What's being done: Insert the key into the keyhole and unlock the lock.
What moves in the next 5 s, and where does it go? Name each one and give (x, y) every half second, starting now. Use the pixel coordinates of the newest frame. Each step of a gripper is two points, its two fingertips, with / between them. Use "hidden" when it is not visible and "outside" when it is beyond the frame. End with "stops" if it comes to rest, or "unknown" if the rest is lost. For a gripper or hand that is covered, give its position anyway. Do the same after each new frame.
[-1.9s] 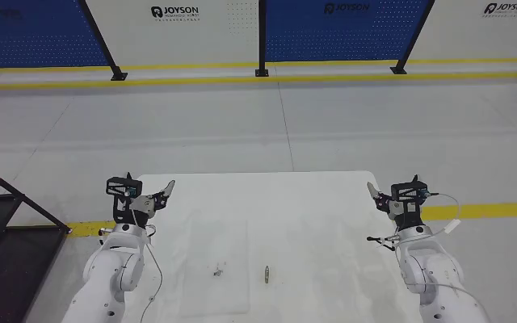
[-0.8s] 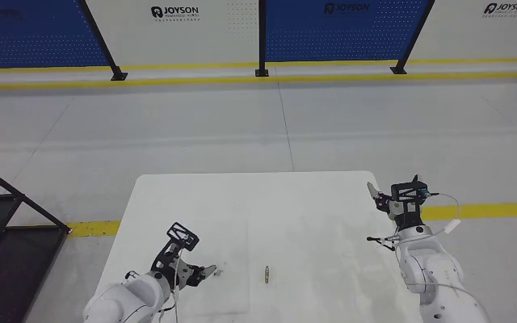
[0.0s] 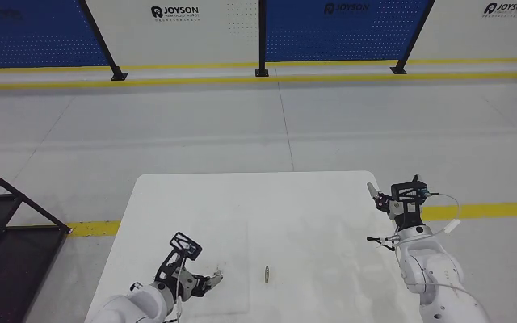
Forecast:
small metal key: (218, 273) (218, 273) (218, 273) hidden hidden hidden (221, 275) (211, 284) stops
robot's left gripper: (184, 254)/(224, 281) (192, 273)/(233, 289) (206, 268)/(232, 276) (211, 268)/(230, 274) (215, 270)/(222, 272) (215, 270)/(215, 270) (221, 272)/(222, 273) (214, 285)/(214, 286) stops
robot's right gripper: (366, 185)/(418, 180) (366, 185)/(418, 180) (366, 185)/(418, 180) (366, 185)/(418, 180) (366, 185)/(418, 180) (366, 185)/(418, 180) (366, 185)/(418, 180) (346, 200)/(395, 187) (267, 278)/(298, 238) (256, 301)/(283, 262) (256, 289)/(280, 261)

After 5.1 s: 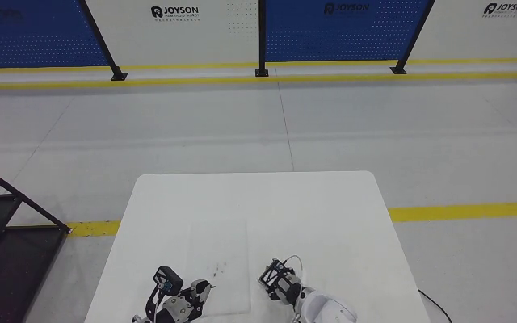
small metal key: (209, 287) (209, 287) (220, 282) (232, 282) (235, 276) (240, 266) (244, 263) stops
brass padlock: (267, 275) (268, 267) (288, 235) (298, 234) (291, 237) (277, 247) (267, 254) (262, 257) (260, 259) stops
robot's left gripper: (211, 285)/(211, 286) (211, 285)/(211, 286) (221, 280)/(221, 280) (230, 281)/(230, 282) (233, 272)/(234, 272) (235, 263)/(235, 264) (239, 261)/(239, 261) stops
robot's right gripper: (258, 284)/(278, 261) (265, 266)/(265, 265) (282, 231)/(283, 231) (293, 229)/(294, 229) (283, 234)/(284, 233) (272, 245)/(272, 244) (261, 253)/(261, 252) (257, 255)/(257, 254) stops

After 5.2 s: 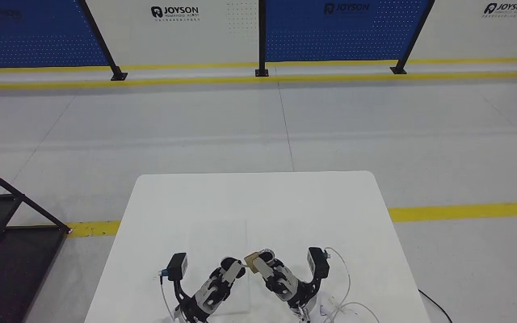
small metal key: (244, 266) (242, 265) (238, 260) (238, 257) (245, 259) (249, 257) stops
brass padlock: (258, 261) (264, 256) (268, 252) stops
robot's left gripper: (241, 261)/(241, 261) (237, 261)/(237, 261) (236, 255)/(236, 256) (235, 254)/(235, 255) (240, 256)/(240, 257) (244, 254)/(244, 254) (245, 253)/(245, 253) (246, 253)/(246, 253) (243, 244)/(244, 269) (243, 246)/(241, 267) (244, 251)/(243, 254)
robot's right gripper: (253, 258)/(253, 257) (260, 253)/(260, 252) (263, 248)/(263, 248) (264, 247)/(264, 246) stops

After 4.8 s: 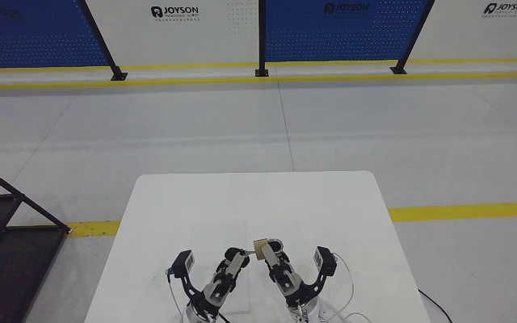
small metal key: (249, 253) (249, 255) (250, 258) (251, 258) (253, 259) (253, 259) (253, 259) (254, 260) (251, 257) (256, 253) (235, 267)
brass padlock: (267, 249) (264, 251) (263, 253) (263, 252) (264, 250) (263, 250) (263, 250) (264, 250) (266, 249) (271, 245) (244, 256)
robot's left gripper: (243, 249)/(242, 255) (245, 253)/(245, 253) (247, 256)/(247, 256) (251, 257)/(251, 258) (251, 260)/(251, 261) (253, 260)/(254, 261) (254, 260)/(254, 261) (253, 261)/(254, 262) (252, 258)/(252, 259) (243, 250)/(258, 268) (193, 247)/(200, 280)
robot's right gripper: (263, 244)/(263, 243) (259, 247)/(259, 246) (257, 249)/(257, 249) (257, 249)/(257, 248) (261, 245)/(261, 245) (257, 248)/(257, 248) (259, 247)/(259, 247) (259, 247)/(259, 246) (259, 247)/(259, 246) (264, 242)/(264, 241) (241, 248)/(242, 248)

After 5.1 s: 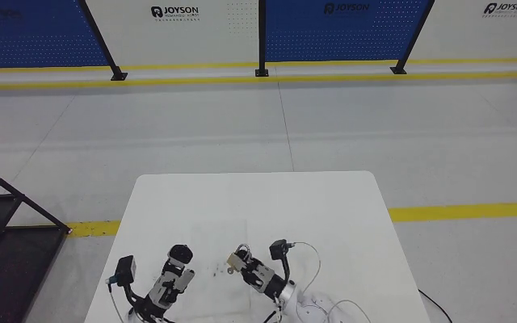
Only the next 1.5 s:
small metal key: (231, 270) (221, 287) (225, 283) (226, 283)
brass padlock: (238, 258) (225, 275) (226, 272) (230, 271)
robot's left gripper: (185, 246)/(192, 275) (169, 242)/(171, 262) stops
robot's right gripper: (233, 257)/(233, 257) (220, 276)/(221, 275) (209, 282)/(228, 270) (231, 275)/(266, 248)

